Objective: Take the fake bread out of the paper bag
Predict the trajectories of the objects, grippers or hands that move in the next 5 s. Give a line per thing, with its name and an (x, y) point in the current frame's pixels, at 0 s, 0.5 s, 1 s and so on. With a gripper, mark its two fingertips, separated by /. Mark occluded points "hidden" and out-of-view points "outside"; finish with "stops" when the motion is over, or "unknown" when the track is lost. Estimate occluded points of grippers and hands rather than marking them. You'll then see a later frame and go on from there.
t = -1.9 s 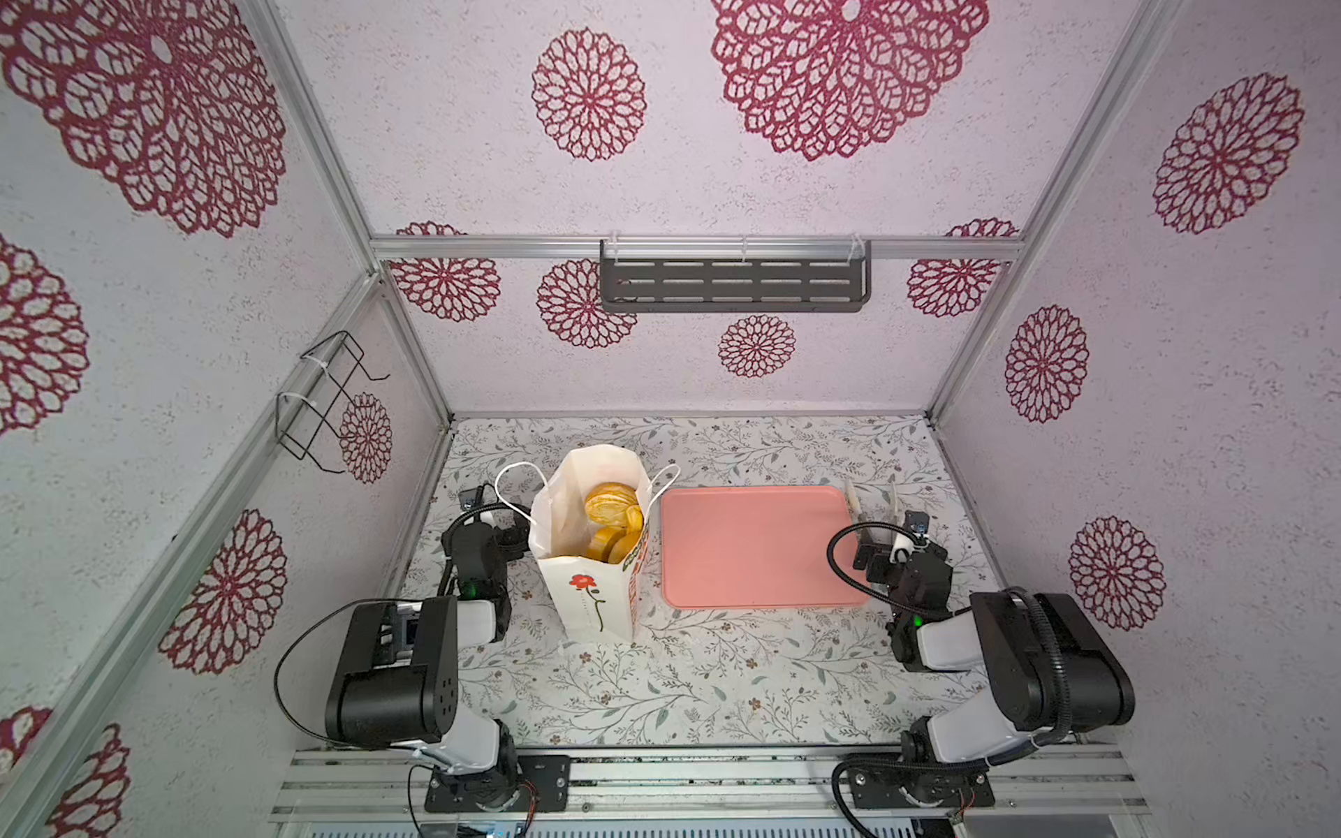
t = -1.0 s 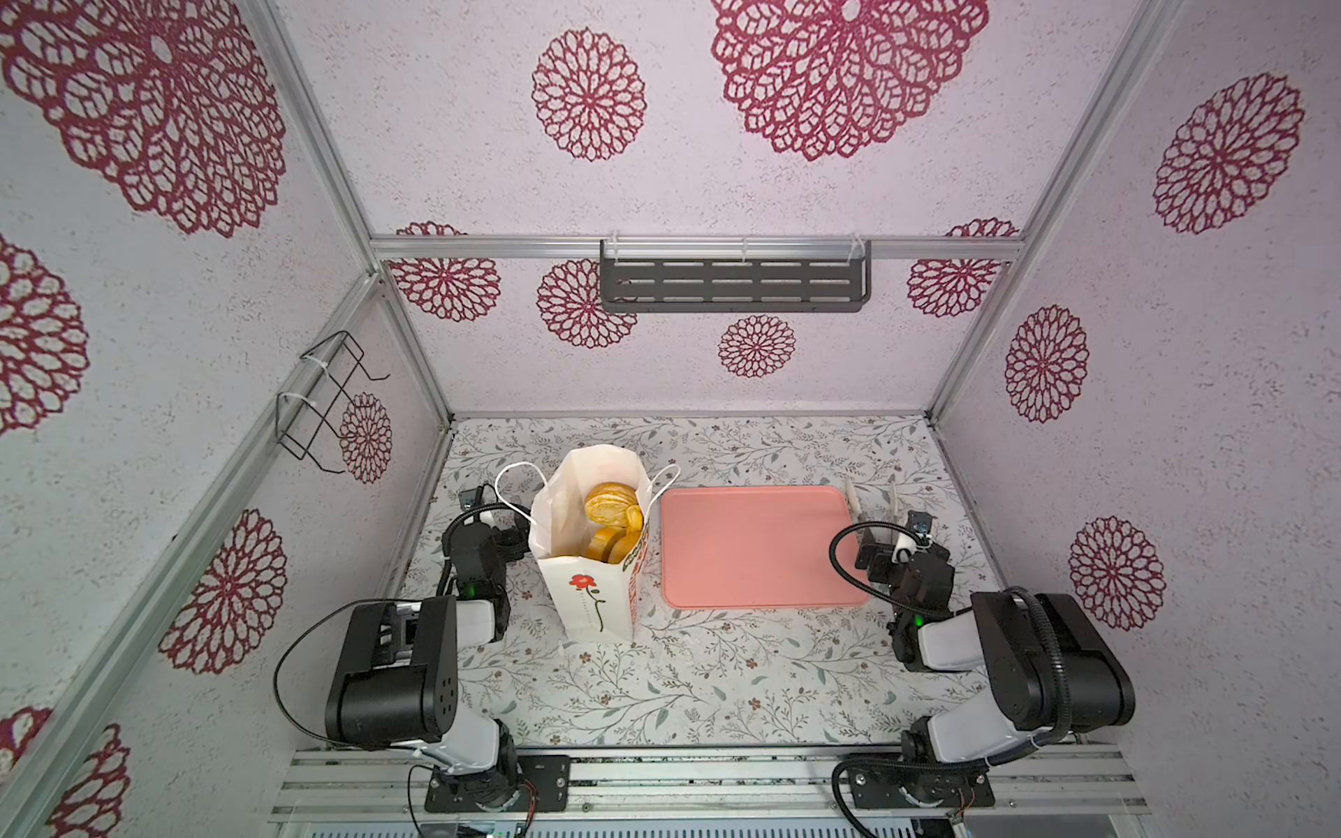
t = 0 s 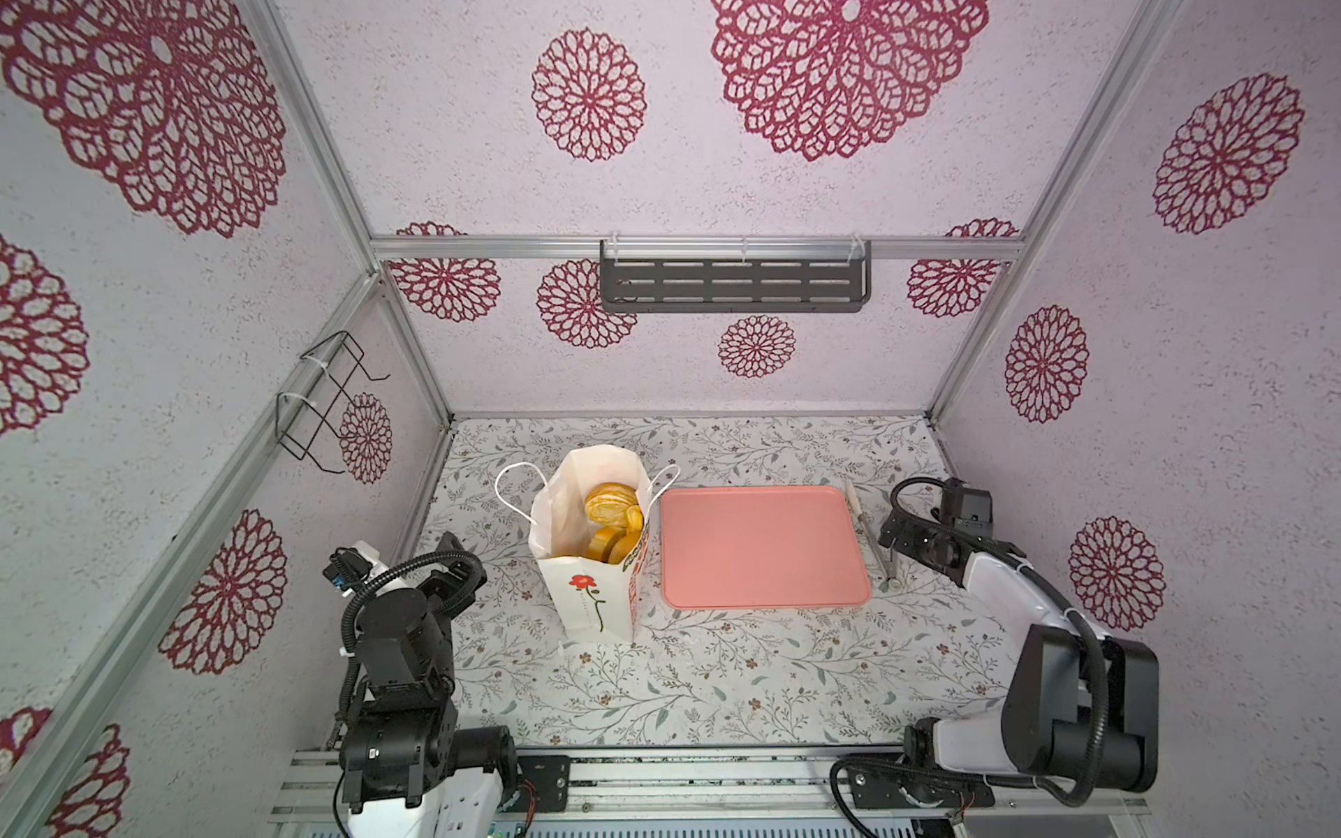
white-tipped tongs: (867, 536) (867, 536) (870, 536) (875, 536) (877, 535) (889, 504) (868, 499) (847, 512) (840, 522) stops
robot's left gripper: (401, 578)/(454, 535) (423, 600)/(477, 563) (423, 603)/(476, 566) (425, 603)/(477, 566) (430, 600)/(482, 565) (434, 599)/(485, 565) (438, 593)/(493, 559) (477, 552)/(538, 528) (502, 539)/(562, 528) (531, 520)/(566, 515) (541, 506)/(544, 505)
robot's right gripper: (884, 527)/(932, 550) (879, 543)/(921, 557) (870, 547)/(907, 553) (868, 545)/(901, 550) (865, 545)/(883, 547) (880, 512)/(901, 515) (856, 512)/(879, 518) (843, 532)/(863, 540) stops

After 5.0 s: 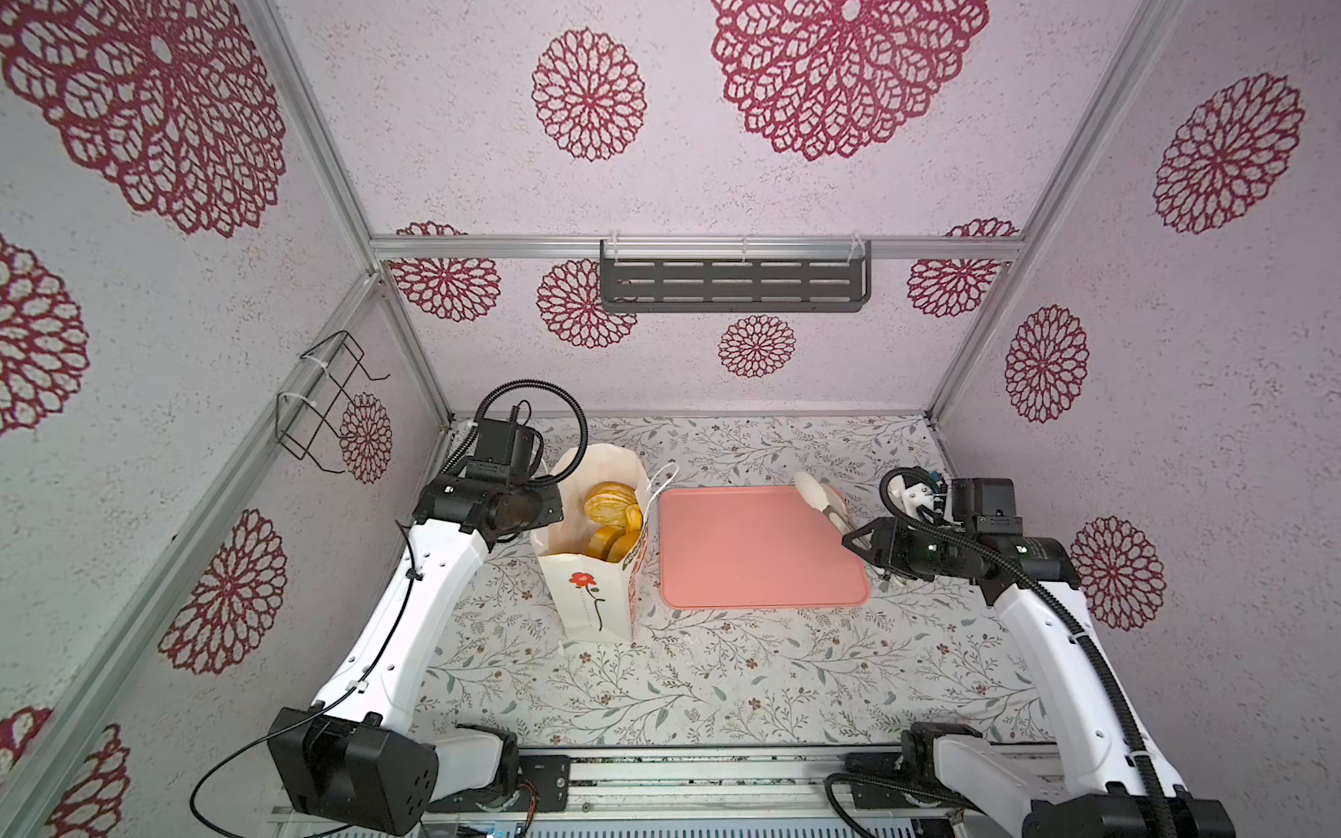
white paper bag: (591, 541) (551, 507) (564, 514) (578, 531) stops
white-tipped tongs: (842, 526) (823, 529) (764, 537) (695, 562) (666, 561) (658, 549) (661, 551) (659, 549) (648, 544) (635, 539) (633, 538)
round brown bun: (610, 503) (568, 471) (580, 490) (591, 508) (597, 513) (601, 511) (606, 513) stops
pumpkin-shaped bread roll: (608, 520) (545, 497) (556, 507) hidden hidden hidden hidden hidden hidden hidden hidden
flat yellow oval bread: (624, 532) (576, 516) (571, 528) (572, 551) (574, 557) (587, 557) (593, 556) stops
golden croissant bread: (599, 543) (575, 502) (580, 513) (586, 534) (589, 541) (599, 541) stops
robot's left gripper: (541, 506)/(544, 505) (508, 461)/(510, 460) (543, 464)/(546, 465) (562, 487)/(564, 488) (569, 491)/(571, 492) (579, 491)/(581, 492) (592, 499)/(594, 499) stops
robot's right gripper: (844, 541)/(861, 549) (828, 543)/(843, 550) (770, 551)/(785, 554) (686, 581)/(703, 579) (668, 577)/(686, 572) (669, 567)/(686, 557) (672, 567)/(688, 553) (679, 566)/(696, 551) (675, 563)/(693, 548) (662, 559)/(682, 543) (662, 558)/(675, 547)

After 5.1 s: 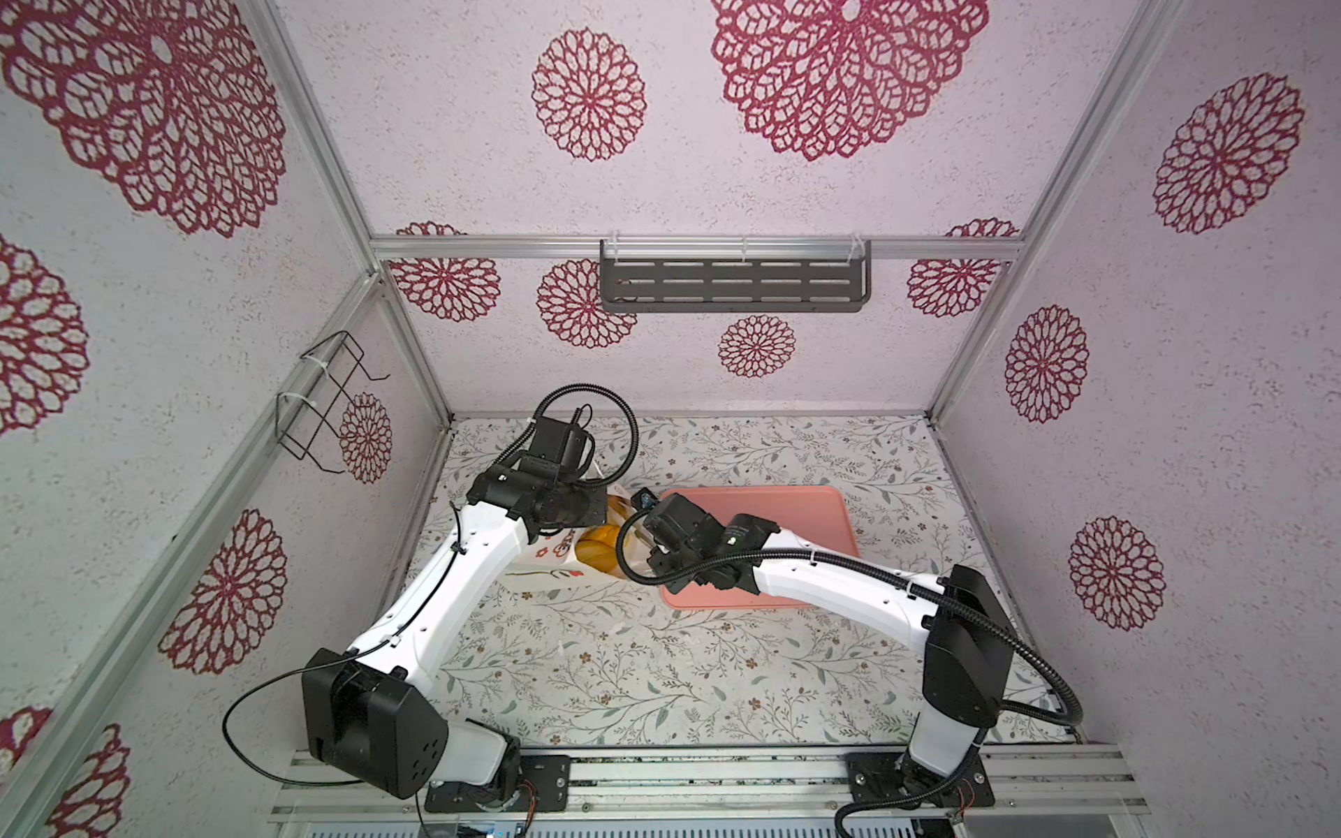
white paper bag: (578, 530) (577, 535) (576, 537) (574, 538) (574, 538) (574, 541) (574, 543) (573, 543) (573, 550) (580, 561) (589, 570)
white-tipped tongs: (633, 538) (679, 555) (746, 558) (812, 552) (800, 559) (780, 564) (780, 568) (761, 574) (743, 572) (700, 585) (666, 603)
round brown bun: (612, 513) (630, 521) (698, 514) (785, 508) (777, 526) (748, 532) (746, 530) (722, 552) (714, 559) stops
flat yellow oval bread: (599, 553) (599, 553) (597, 553) (595, 555) (595, 557) (593, 559) (593, 561) (591, 563) (585, 573) (578, 591) (585, 593)
golden croissant bread: (601, 538) (603, 538) (603, 541) (601, 541) (601, 543) (601, 545) (599, 545) (599, 546) (596, 558) (591, 574) (597, 578)
robot's left gripper: (594, 508)/(596, 507) (591, 508)/(593, 507) (584, 512)/(586, 511) (583, 513)/(585, 512) (583, 513)/(585, 513) (584, 516)/(586, 515) (583, 518)/(586, 517) (582, 518)/(584, 517) (579, 530)/(581, 529) (577, 531)/(579, 531) (595, 533)/(597, 534)
robot's right gripper: (660, 558)/(673, 547) (681, 580)/(693, 570) (764, 576)/(778, 570) (822, 574)/(838, 572) (808, 582)/(823, 579) (787, 587)/(805, 582) (780, 591)/(802, 586) (760, 591)/(781, 587) (747, 586)/(765, 584) (713, 607)/(727, 603) (673, 624)/(690, 621)

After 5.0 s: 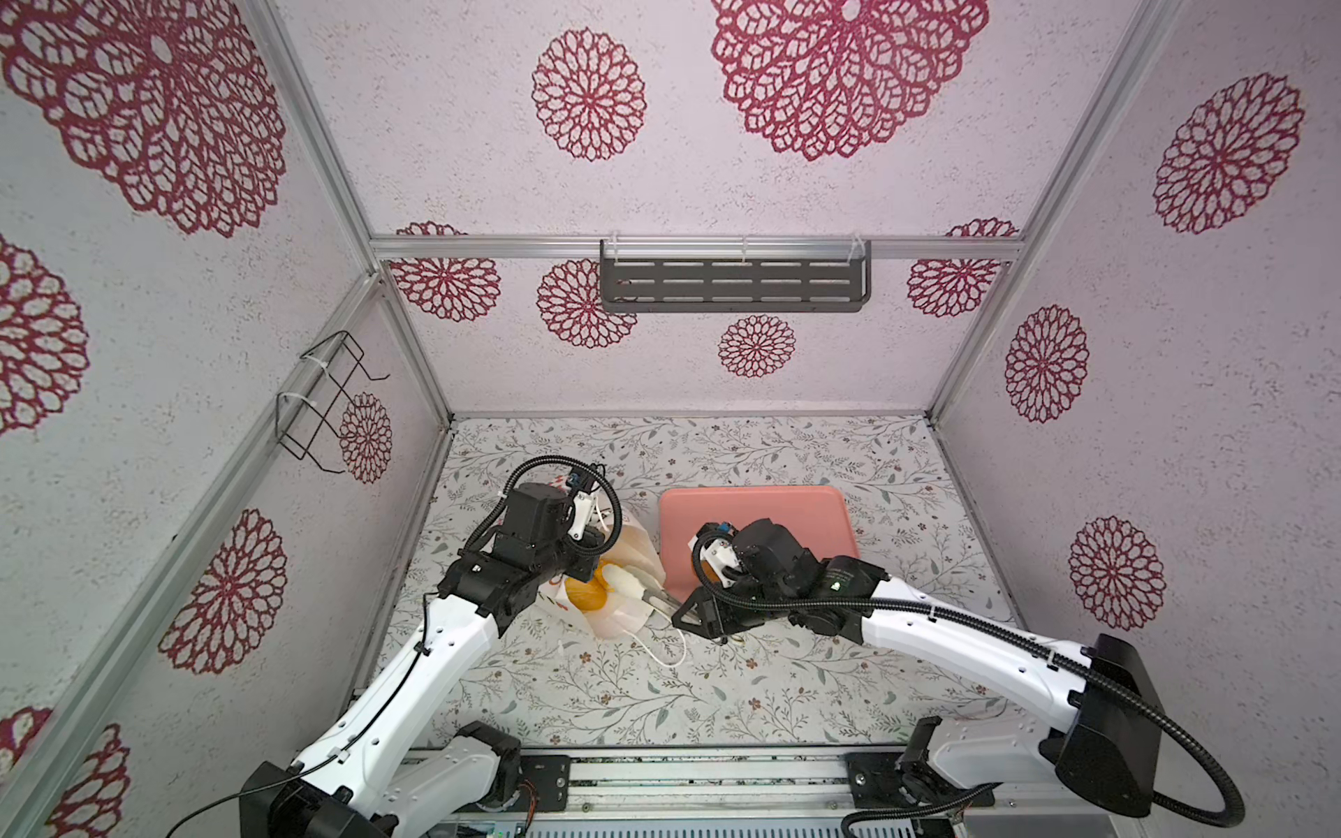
white-tipped tongs: (666, 603) (654, 599) (638, 590) (627, 587) (624, 585) (673, 603) (730, 583) (787, 563) (790, 569) (785, 605) (789, 612)
pumpkin-shaped bread roll: hidden hidden (608, 564) (608, 564) (606, 557) (620, 561) (690, 541) (759, 520) (770, 532) stops
robot's right gripper: (673, 624)/(690, 621) (657, 621)/(676, 614) (634, 598)/(660, 592) (628, 600)/(649, 596) (630, 601)/(643, 598) (678, 622)/(693, 618) (796, 587)/(813, 586) (803, 578)/(819, 576) (792, 585)/(819, 580) (789, 587)/(820, 583) (790, 631)/(830, 630)

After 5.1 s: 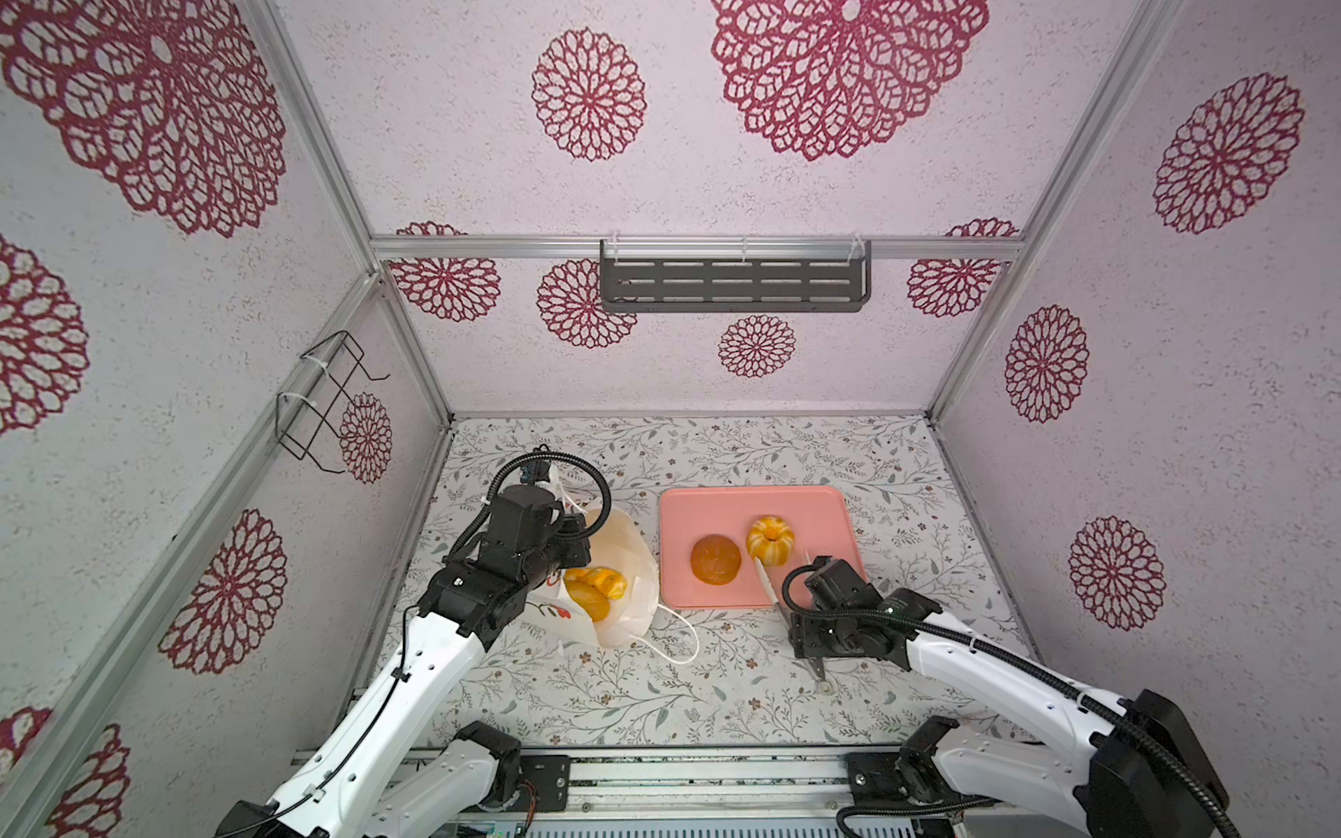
white-tipped tongs: (790, 614) (790, 614) (794, 614) (806, 608) (793, 582) (775, 575) (742, 578) (668, 633) (650, 626) (634, 608) (623, 597)
robot's left gripper: (578, 524)/(580, 524) (579, 526)/(581, 526) (579, 526)/(581, 526) (579, 526)/(581, 526) (577, 525)/(580, 525) (576, 528)/(578, 528) (580, 534)/(582, 535) (585, 546)/(587, 546) stops
robot's right gripper: (791, 638)/(831, 638) (785, 642)/(826, 642) (789, 642)/(820, 641) (805, 628)/(821, 628) (791, 603)/(814, 603) (779, 593)/(804, 593) (743, 602)/(764, 598) (682, 659)/(701, 649) (653, 647)/(672, 637) (641, 627)/(660, 619) (615, 605)/(633, 603)

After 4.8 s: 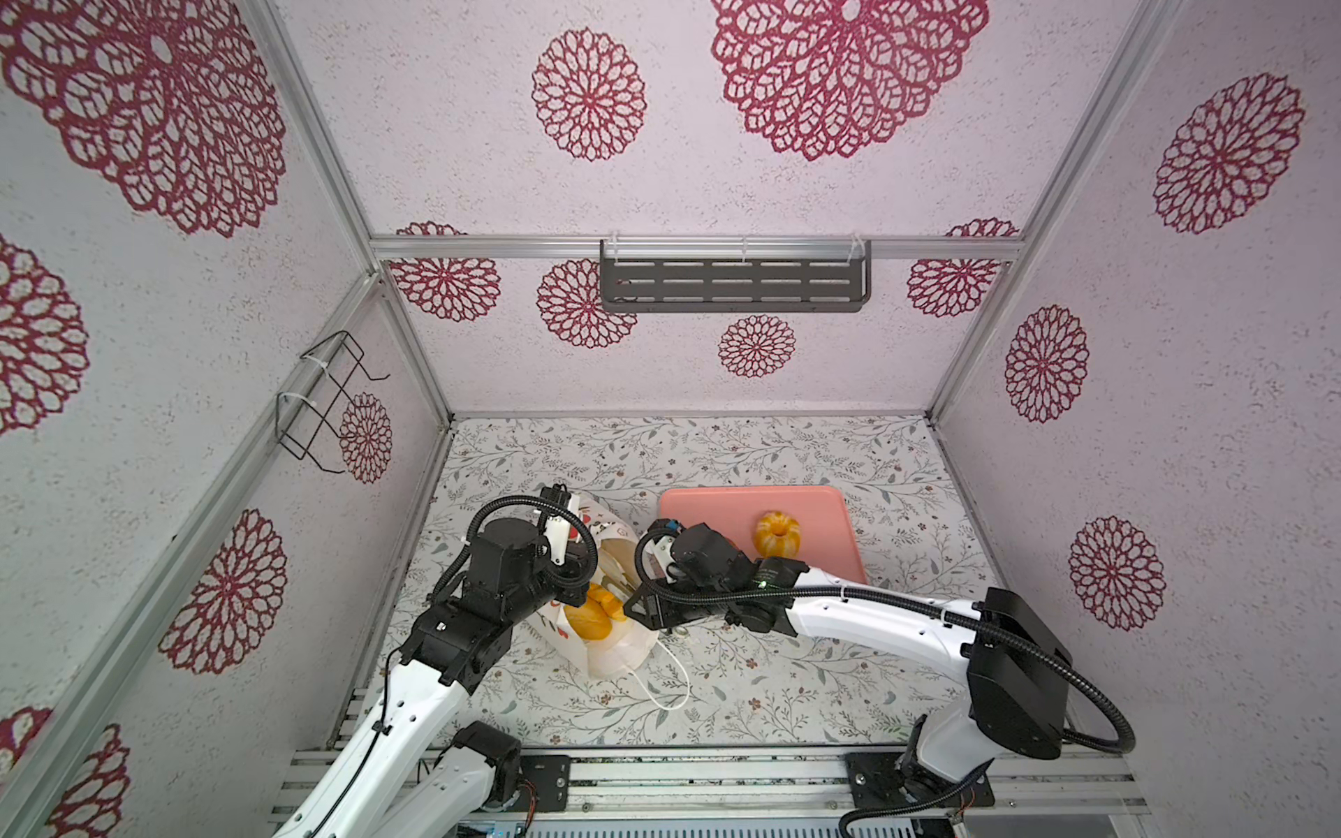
white-tipped tongs: (624, 597) (620, 596) (616, 595) (610, 597) (629, 597) (658, 613) (686, 604) (760, 583) (822, 569) (853, 570) (844, 568)
flat yellow oval bread: (587, 618) (588, 617) (589, 616) (589, 612) (593, 610) (596, 585) (618, 565) (704, 537) (783, 527) (826, 541) (815, 545)
robot's left gripper: (594, 548)/(596, 549) (593, 547)/(595, 548) (594, 546)/(596, 547) (594, 546)/(596, 547) (595, 538)/(597, 538) (586, 533)/(588, 534) (574, 530)/(576, 530) (568, 525)/(570, 525) stops
robot's right gripper: (625, 609)/(643, 606) (612, 604)/(629, 602) (617, 610)/(634, 608) (608, 614)/(625, 614) (626, 612)/(636, 612) (656, 634)/(667, 632) (688, 627)/(698, 624) (757, 614)/(769, 611) (829, 600)/(844, 598) (855, 600)/(869, 599) (844, 594)/(858, 594)

